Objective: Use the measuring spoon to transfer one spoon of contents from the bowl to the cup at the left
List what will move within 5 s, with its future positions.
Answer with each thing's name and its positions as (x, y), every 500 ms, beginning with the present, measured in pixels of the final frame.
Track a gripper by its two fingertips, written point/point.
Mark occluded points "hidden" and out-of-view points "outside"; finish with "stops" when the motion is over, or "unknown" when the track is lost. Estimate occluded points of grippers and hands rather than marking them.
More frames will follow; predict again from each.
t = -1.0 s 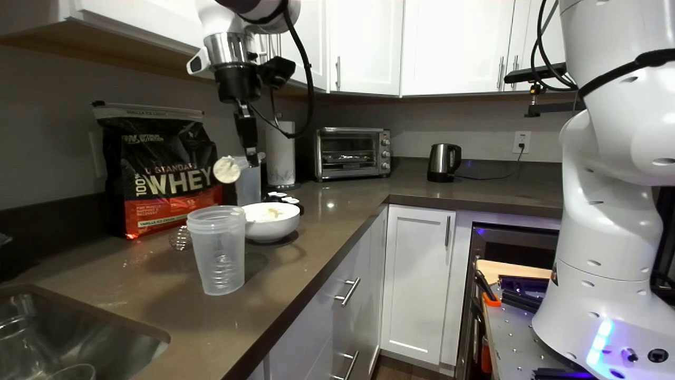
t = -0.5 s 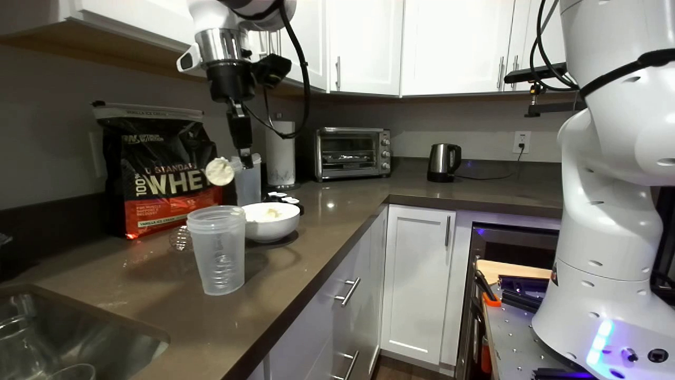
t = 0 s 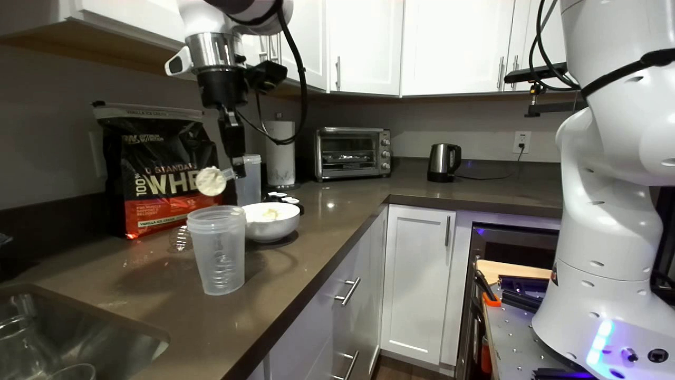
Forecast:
translucent measuring spoon: (214, 180) (213, 187) (215, 191) (212, 190) (210, 193) (211, 194) (216, 194) (216, 193) (211, 194) stops
gripper: (241, 177)/(241, 177) (239, 184)/(239, 185) (241, 187)/(242, 188) (238, 188)/(238, 189) (237, 191)/(237, 192) (238, 192)/(238, 193) (242, 192)/(243, 193) (242, 190)/(243, 191) (237, 191)/(238, 192) stops

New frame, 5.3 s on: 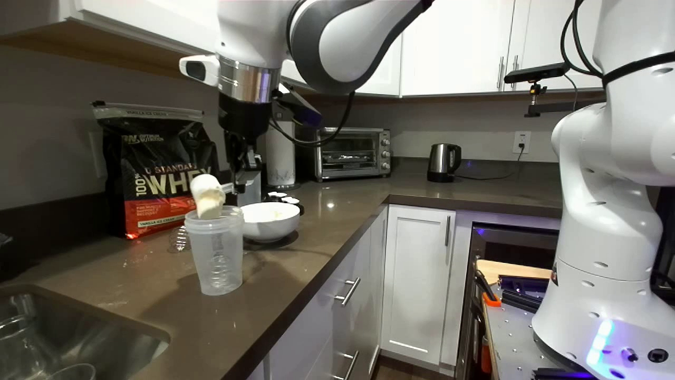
translucent measuring spoon: (210, 191) (210, 188) (211, 187) (214, 187) (219, 184) (231, 183) (249, 189) (267, 196) (275, 201) (269, 205) (264, 209)
gripper: (237, 190)/(238, 191) (237, 186)/(238, 187) (237, 183)/(237, 185) (240, 185)/(241, 186) (242, 182)/(243, 183) (254, 179)/(254, 180) (280, 177)/(281, 178) (295, 189)/(295, 190) (296, 203)/(296, 204) (292, 201)/(292, 202) (290, 192)/(291, 202)

